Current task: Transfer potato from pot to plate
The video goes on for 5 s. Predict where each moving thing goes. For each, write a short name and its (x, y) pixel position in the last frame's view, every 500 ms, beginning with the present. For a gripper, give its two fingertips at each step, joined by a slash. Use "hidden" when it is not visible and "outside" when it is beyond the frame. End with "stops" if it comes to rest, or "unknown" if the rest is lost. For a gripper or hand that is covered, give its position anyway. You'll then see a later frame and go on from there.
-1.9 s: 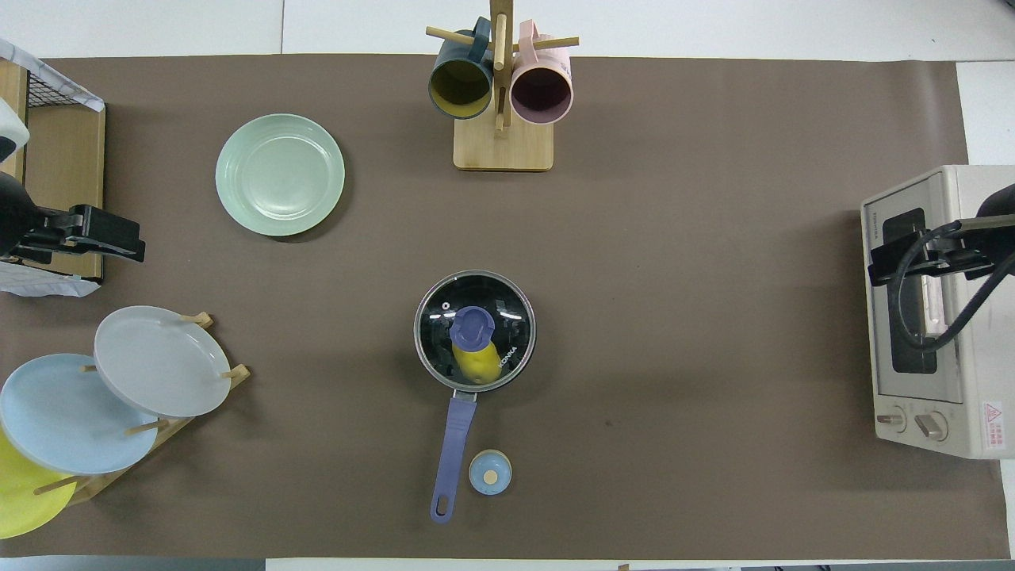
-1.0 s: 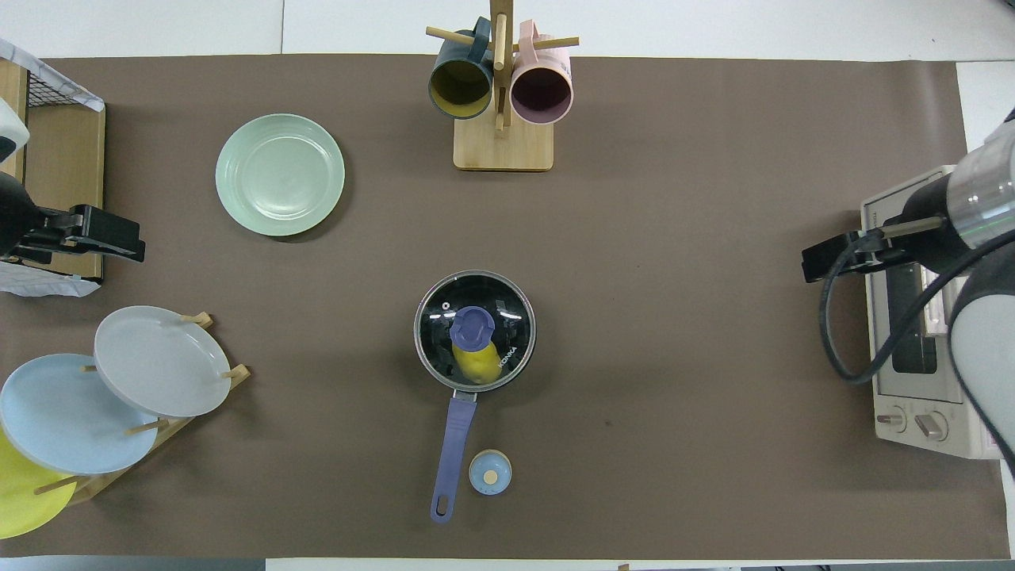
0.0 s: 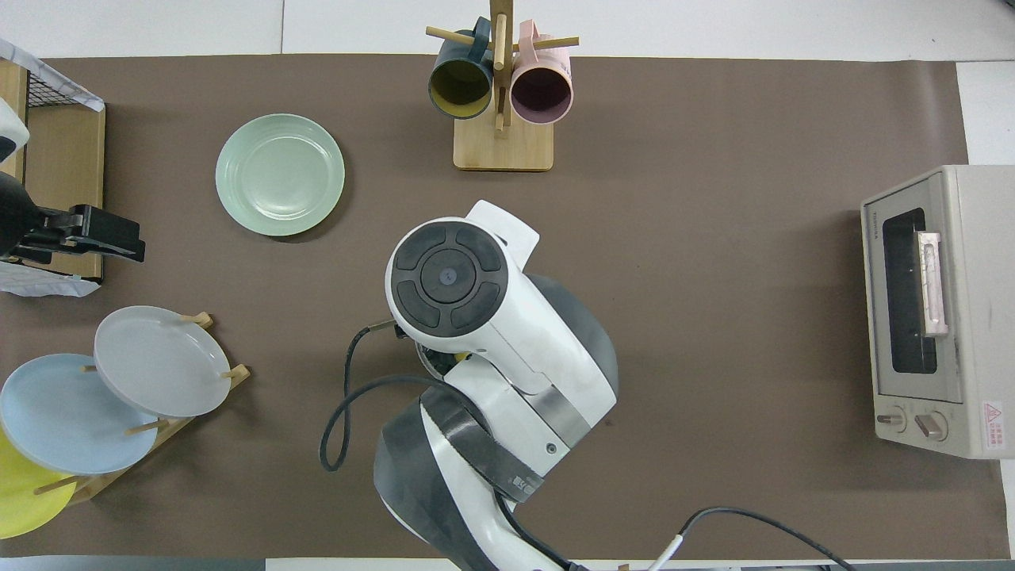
glass lid with blue knob: (474, 330) (474, 330) (474, 330) (474, 329) (477, 323) (574, 267) (682, 235) (735, 241) (756, 254) stops
robot's left gripper: (132, 249)/(44, 252) (132, 249)/(44, 252) (132, 249)/(44, 252) (132, 249)/(44, 252) (132, 249)/(44, 252) (132, 249)/(44, 252) (132, 249)/(44, 252) (134, 249)/(46, 251) (227, 255)/(139, 255) (455, 330)/(384, 340) (492, 330)/(432, 344)
robot's right gripper: (500, 301)/(430, 318) (505, 311)/(443, 328) (497, 313)/(441, 329) (486, 317)/(454, 326) (487, 310)/(455, 319) (586, 249)/(556, 261) (715, 220)/(689, 234) (768, 232)/(744, 247) (787, 218)/(740, 247) (864, 222)/(789, 242) (912, 258)/(827, 270)

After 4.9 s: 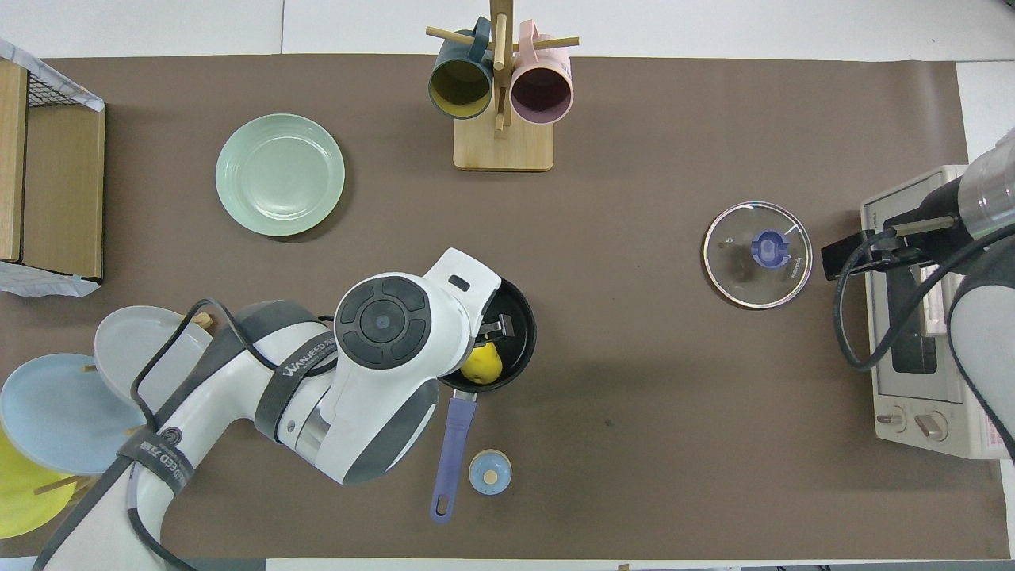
yellow potato: (476, 354) (476, 354) (477, 355) (479, 356) (482, 352) (485, 345) (394, 274) (264, 187) (268, 179) (282, 183) (298, 180)
robot's left gripper: (488, 329)/(427, 343) (497, 334)/(439, 349) (500, 336)/(444, 352) (500, 342)/(454, 354) (495, 343)/(460, 352) (500, 324)/(463, 335) (401, 240)/(359, 254) (264, 164)/(226, 171) (283, 165)/(248, 166) (291, 173)/(247, 173) (257, 141)/(194, 143)
robot's right gripper: (913, 255)/(827, 267) (928, 265)/(842, 275) (937, 267)/(850, 276) stops

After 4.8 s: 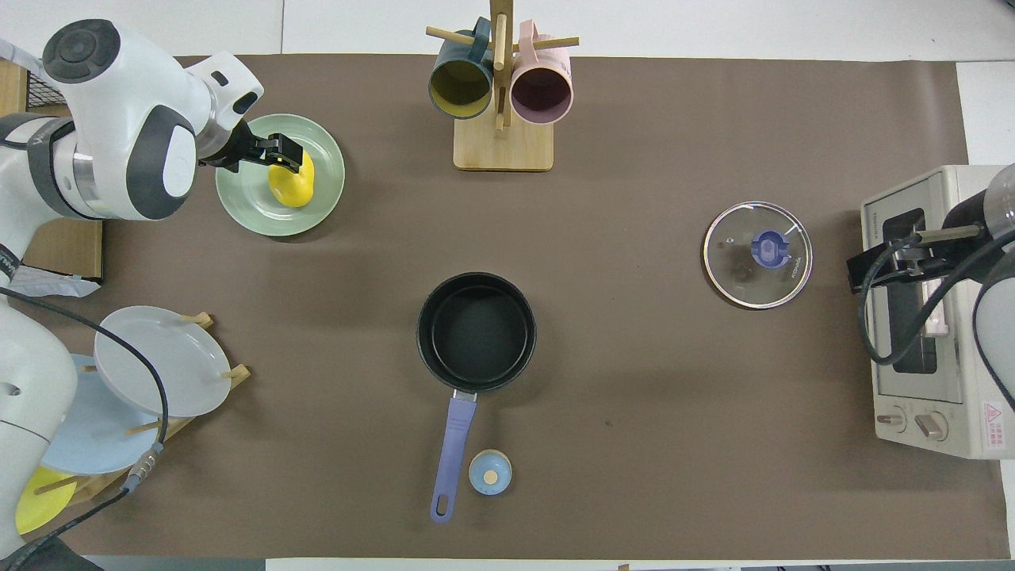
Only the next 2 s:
yellow potato: (290, 179) (308, 181) stops
robot's left gripper: (286, 157)/(229, 158) (188, 143)/(112, 148) (135, 222)/(45, 227) (149, 258)/(63, 264) (127, 241)/(38, 248)

